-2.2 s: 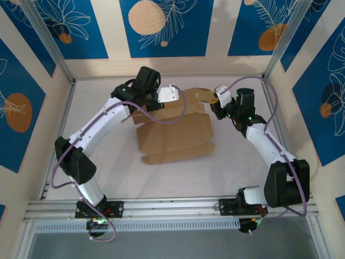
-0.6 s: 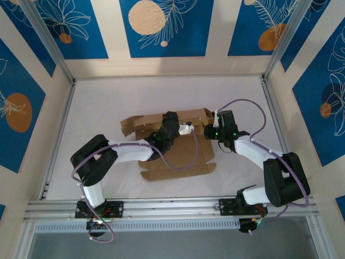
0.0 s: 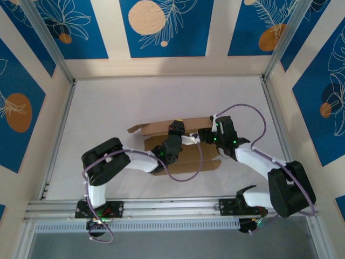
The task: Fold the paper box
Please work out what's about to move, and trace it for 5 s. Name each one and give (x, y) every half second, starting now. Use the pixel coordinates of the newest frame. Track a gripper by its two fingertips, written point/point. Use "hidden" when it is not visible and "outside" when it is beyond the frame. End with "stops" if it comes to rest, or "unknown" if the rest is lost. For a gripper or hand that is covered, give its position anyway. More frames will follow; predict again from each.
brown cardboard box: (181, 143) (182, 143) (182, 141) (182, 139) stops
robot's left gripper: (180, 120)/(180, 120) (182, 122)/(182, 122) (182, 119)/(182, 119) (182, 117)/(182, 117) (182, 115)/(182, 115) (182, 114)/(182, 114) (182, 111)/(182, 112) (181, 110)/(181, 110) (181, 108)/(181, 109) (182, 109)/(182, 109) (182, 112)/(181, 112)
robot's right gripper: (200, 132)/(209, 133) (200, 135)/(212, 134) (203, 133)/(214, 132) (221, 116)/(231, 114) (219, 122)/(231, 117) (217, 114)/(227, 112) (220, 117)/(229, 113) (210, 125)/(217, 118) (208, 124)/(215, 117) (206, 123)/(213, 116) (206, 122)/(213, 115)

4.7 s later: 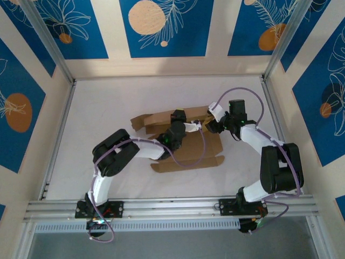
robot's left gripper: (182, 110)/(181, 111) (181, 112)/(181, 113) (181, 111)/(181, 112) (179, 111)/(179, 111) (177, 110)/(177, 111) (179, 112)/(179, 112) (183, 113)/(183, 114) (183, 113)/(183, 113) (183, 113)/(183, 113) (183, 113)/(183, 113) (181, 97)/(184, 109)
robot's right gripper: (207, 124)/(213, 117) (205, 121)/(211, 116) (207, 118)/(211, 115) (208, 114)/(209, 113) (206, 112)/(208, 112) (205, 116)/(215, 112) (204, 120)/(216, 113) (210, 126)/(222, 119) (209, 124)/(219, 119) (212, 119)/(213, 118) (220, 111)/(221, 111)

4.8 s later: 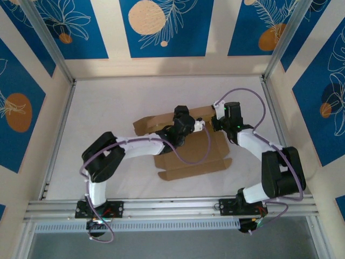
brown cardboard box: (186, 140) (188, 131) (189, 126) (187, 129) (183, 130) (181, 131) (179, 132) (180, 132) (183, 131) (184, 130) (181, 129)
robot's left gripper: (184, 108)/(184, 117) (160, 73)/(173, 86) (140, 86)/(153, 87) (153, 102)/(162, 100) (158, 102)/(165, 98) (162, 100)/(165, 97) (165, 97)/(166, 97) (163, 99)/(166, 96) (143, 105)/(147, 104) (145, 117)/(151, 116) (146, 117)/(152, 115)
robot's right gripper: (215, 117)/(216, 117) (228, 106)/(229, 106) (225, 111)/(227, 111) (222, 112)/(223, 112) (219, 113)/(220, 113) (214, 115)/(216, 115) (215, 116)/(216, 116) (215, 116)/(216, 116) (223, 115)/(224, 115) (221, 117)/(223, 117) (219, 118)/(220, 118)

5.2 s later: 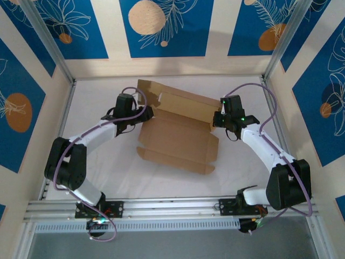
brown cardboard box: (180, 128) (180, 129) (179, 131) (179, 135) (179, 139) (179, 140) (179, 142) (181, 136) (182, 134) stops
robot's left gripper: (147, 113)/(152, 112) (147, 110)/(149, 109) (154, 113)/(158, 113) (158, 118)/(163, 119) (160, 127)/(164, 127) (161, 130)/(164, 130) (161, 130)/(165, 130) (152, 114)/(159, 117) (125, 100)/(134, 101) (120, 94)/(129, 94) (142, 105)/(147, 105)
robot's right gripper: (217, 118)/(219, 118) (216, 119)/(217, 119) (216, 120)/(217, 120) (214, 123)/(216, 123) (212, 127)/(214, 128) (212, 128)/(213, 128) (213, 127)/(214, 127) (215, 119)/(216, 119) (215, 118)/(216, 117) (213, 118)/(215, 118) (215, 115)/(216, 115)

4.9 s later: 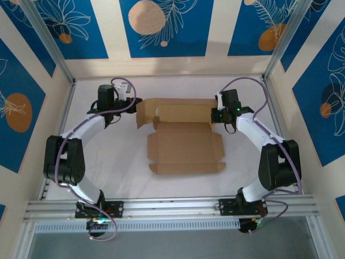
brown cardboard box: (184, 134) (185, 134) (186, 135) (184, 133) (179, 132) (176, 132) (172, 131) (170, 133) (170, 135) stops
robot's left gripper: (138, 101)/(144, 102) (149, 115)/(156, 116) (151, 112)/(158, 117) (156, 112)/(162, 118) (154, 106)/(161, 112) (155, 105)/(159, 109) (152, 102)/(159, 108) (149, 104)/(157, 110) (147, 106)/(156, 113) (149, 106)/(156, 112) (149, 107)/(150, 107)
robot's right gripper: (215, 115)/(216, 115) (214, 116)/(216, 116) (214, 116)/(215, 116) (213, 116)/(214, 116) (212, 117)/(213, 117) (209, 120)/(211, 120) (207, 122)/(208, 122) (206, 126)/(207, 125) (206, 128)/(207, 128) stops

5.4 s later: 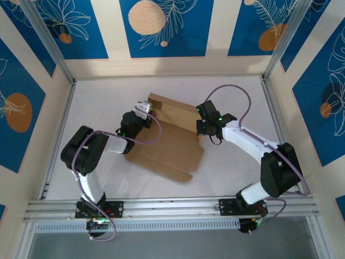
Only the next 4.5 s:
robot's left gripper: (150, 107)/(151, 107) (149, 108)/(150, 108) (149, 109)/(150, 109) (144, 114)/(153, 116) (138, 113)/(152, 116) (124, 85)/(141, 85) (139, 93)/(152, 93) (140, 102)/(151, 101) (139, 108)/(148, 106) (132, 97)/(147, 96)
robot's right gripper: (203, 127)/(204, 127) (204, 122)/(205, 122) (204, 122)/(206, 123) (203, 123)/(205, 124) (198, 120)/(213, 121) (208, 110)/(222, 113) (207, 111)/(219, 116) (202, 117)/(212, 121) (200, 121)/(210, 124) (196, 110)/(212, 108)

